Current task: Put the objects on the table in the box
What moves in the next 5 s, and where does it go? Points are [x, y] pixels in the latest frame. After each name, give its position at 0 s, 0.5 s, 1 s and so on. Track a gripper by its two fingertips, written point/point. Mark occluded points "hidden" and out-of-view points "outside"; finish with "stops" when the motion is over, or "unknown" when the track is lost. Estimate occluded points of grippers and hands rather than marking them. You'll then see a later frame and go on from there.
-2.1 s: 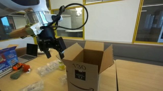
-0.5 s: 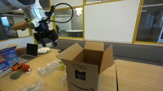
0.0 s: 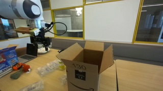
clear plastic air pillow: [32, 88] [32, 88] [32, 88] [32, 88] [32, 88] [32, 88] [32, 88] [35, 85] [41, 74] [41, 59] [35, 40]
gripper: [47, 50]/[37, 49] [37, 62]/[30, 59] [35, 78]/[30, 72] [30, 87]/[26, 81] outside/[24, 85] outside/[29, 86] outside/[30, 90] [33, 90]/[32, 88] [43, 79]/[42, 78] [44, 62]/[44, 61] [34, 43]/[33, 43]

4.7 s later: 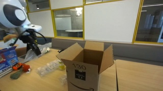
clear plastic air pillow: [36, 52] [35, 34] [55, 37] [78, 42] [85, 53] hidden hidden hidden hidden hidden hidden
gripper: [40, 56]/[39, 56] [38, 38]/[37, 38] [62, 37]/[61, 37] [80, 45]/[79, 44] [85, 57]/[83, 55] [87, 60]/[82, 55] [88, 56]/[82, 50] [79, 41]/[72, 37] [57, 42]/[50, 39] [46, 55]/[39, 54] [49, 63]/[43, 63]

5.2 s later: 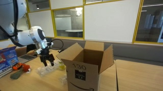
clear plastic air pillow: [65, 79] [65, 79] [65, 79] [65, 79] [66, 79] [67, 77] [66, 72] [64, 63] [59, 50] [60, 42] [72, 45]
gripper: [53, 65]/[47, 66] [60, 69]/[55, 70] [64, 73]/[58, 73] [67, 76]/[62, 76] [68, 77]/[64, 76] [68, 78]/[65, 77] [68, 74]/[67, 74] [62, 62]/[62, 62] [56, 48]/[56, 48] [58, 41]/[57, 41] [71, 40]/[70, 40]

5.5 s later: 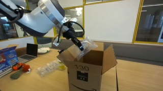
clear plastic air pillow: [85, 48] [87, 56] hidden hidden hidden hidden hidden hidden hidden hidden hidden
open cardboard box: [87, 69] [86, 69] [85, 69] [84, 69] [84, 69] stops
gripper: [83, 50]/[82, 49] [85, 62]/[82, 60] [84, 65]/[79, 60] [79, 56]/[74, 52] [64, 46]/[60, 44] [53, 46]/[47, 44] [47, 53]/[41, 50] [47, 59]/[41, 56] [46, 66]/[41, 63] [48, 70]/[43, 67] [49, 72]/[44, 70]

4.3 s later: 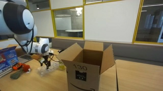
long strip of clear air pillows: [49, 68] [49, 68] [48, 68] [49, 67] [50, 65] [51, 58] [49, 49] [50, 41] [55, 37] [65, 37] [75, 43]
gripper: [48, 69]/[42, 66] [49, 72]/[43, 69] [49, 72]/[44, 69] [48, 71]/[45, 69] [48, 68]/[48, 68] [52, 60]/[51, 59] [47, 49]/[47, 49] [45, 38]/[45, 38] [49, 30]/[49, 30] [59, 29]/[59, 29] [69, 37]/[69, 37]

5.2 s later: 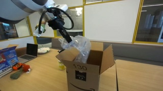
long strip of clear air pillows: [79, 48] [80, 56] [80, 61] [83, 62] [84, 62] stops
open cardboard box: [85, 69] [85, 69] [81, 68] [82, 68] [82, 68] stops
gripper: [71, 43]/[70, 42] [73, 53]/[73, 52] [77, 60]/[75, 57] [80, 63]/[76, 56] [81, 57]/[77, 50] [73, 40]/[68, 35] [55, 36]/[49, 33] [46, 43]/[39, 40] [50, 47]/[44, 44] [58, 47]/[52, 45] [63, 50]/[57, 48]

